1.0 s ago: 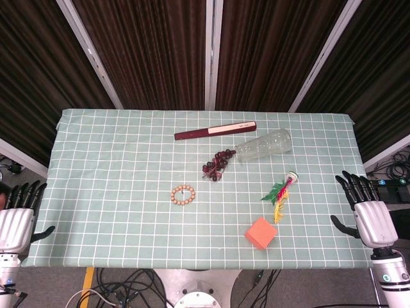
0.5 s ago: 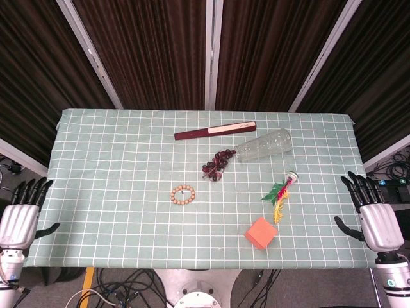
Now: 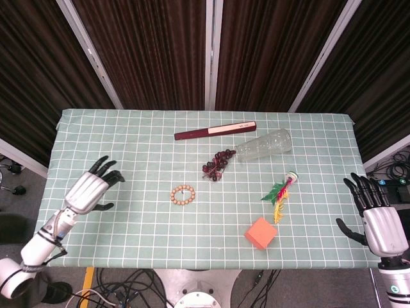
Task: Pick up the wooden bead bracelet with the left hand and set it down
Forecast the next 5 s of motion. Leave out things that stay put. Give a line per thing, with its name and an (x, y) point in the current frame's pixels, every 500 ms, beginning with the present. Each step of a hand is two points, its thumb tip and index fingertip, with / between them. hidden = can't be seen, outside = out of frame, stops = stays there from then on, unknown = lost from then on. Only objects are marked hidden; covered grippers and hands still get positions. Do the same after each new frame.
wooden bead bracelet: (183, 195) (183, 195) (183, 195) (183, 195) (182, 194) (182, 195) (184, 198) (177, 193) (174, 187) (171, 183) (169, 182)
left robot hand: (113, 205)/(124, 181) (151, 206)/(165, 189) (167, 211)/(182, 195) (173, 206)/(182, 195) (176, 202)/(182, 196) (179, 201)/(181, 196) (182, 200)/(180, 196) (183, 192)/(176, 196) (181, 187)/(172, 195) (176, 185)/(167, 193) (175, 184)/(166, 192)
right robot hand: (337, 219)/(344, 179) (340, 220)/(348, 180) (342, 221)/(351, 181) stops

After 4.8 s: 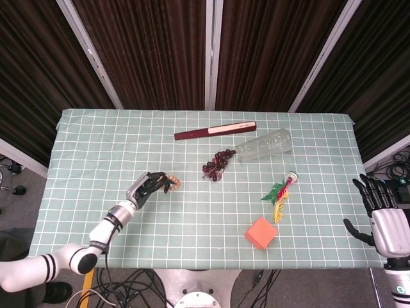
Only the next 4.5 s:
wooden bead bracelet: (169, 182) (169, 183) (169, 183) (169, 184) (168, 182) (166, 178) (163, 174) (161, 174) (158, 180) (159, 187)
left robot hand: (175, 184)/(166, 192) (176, 184)/(166, 192) (176, 184)/(165, 193) (176, 185)/(164, 194) (175, 184)/(163, 192) (173, 182)/(163, 190) (173, 180)/(167, 186) (164, 179)/(164, 181) (140, 178)/(145, 166) (125, 179)/(126, 155)

